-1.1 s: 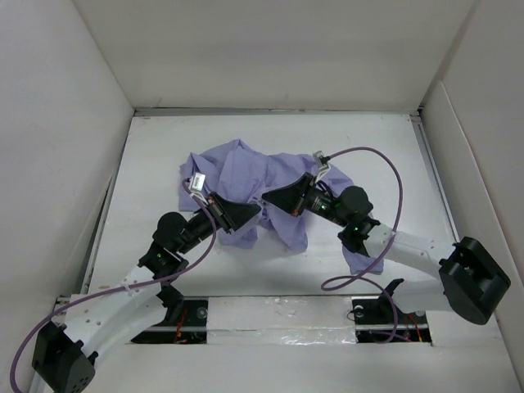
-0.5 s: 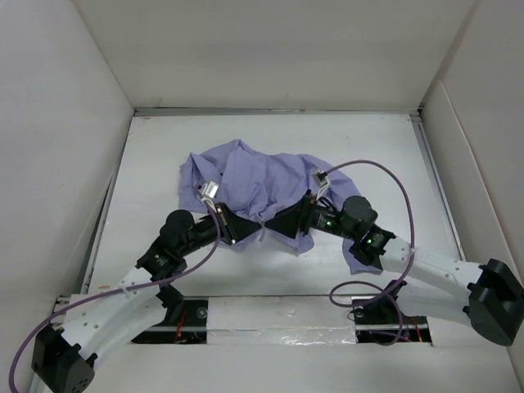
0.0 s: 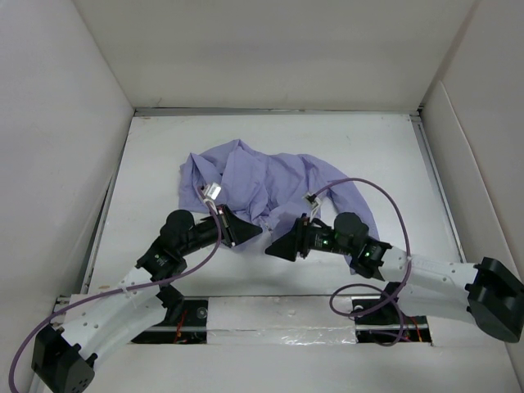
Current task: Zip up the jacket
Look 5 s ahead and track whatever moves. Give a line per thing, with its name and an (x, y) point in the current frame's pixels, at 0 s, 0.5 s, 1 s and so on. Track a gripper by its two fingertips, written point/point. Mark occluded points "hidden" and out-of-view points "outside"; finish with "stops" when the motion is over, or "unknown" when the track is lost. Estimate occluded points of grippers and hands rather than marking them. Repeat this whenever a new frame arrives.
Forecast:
lavender jacket: (275, 198) (275, 198) (275, 198) (275, 198) (276, 200) (277, 201) (282, 194) (315, 179) (343, 171) (337, 176) (337, 182)
robot's left gripper: (260, 228)/(262, 229) (261, 230)/(262, 230) (260, 230)/(262, 230) (260, 232)/(261, 232) (259, 239)/(261, 240) (255, 240)/(256, 240) (244, 232)/(246, 233) (201, 209)/(203, 209) (252, 208)/(261, 208) (245, 196)/(264, 196) (233, 193)/(257, 191)
robot's right gripper: (265, 251)/(271, 245) (263, 244)/(271, 238) (262, 240)/(263, 239) (267, 242)/(267, 242) (260, 247)/(260, 247) (257, 207)/(257, 207) (281, 122)/(281, 122) (348, 78)/(348, 78) (346, 75)/(346, 75) (331, 136)/(337, 138) (388, 127)/(401, 131)

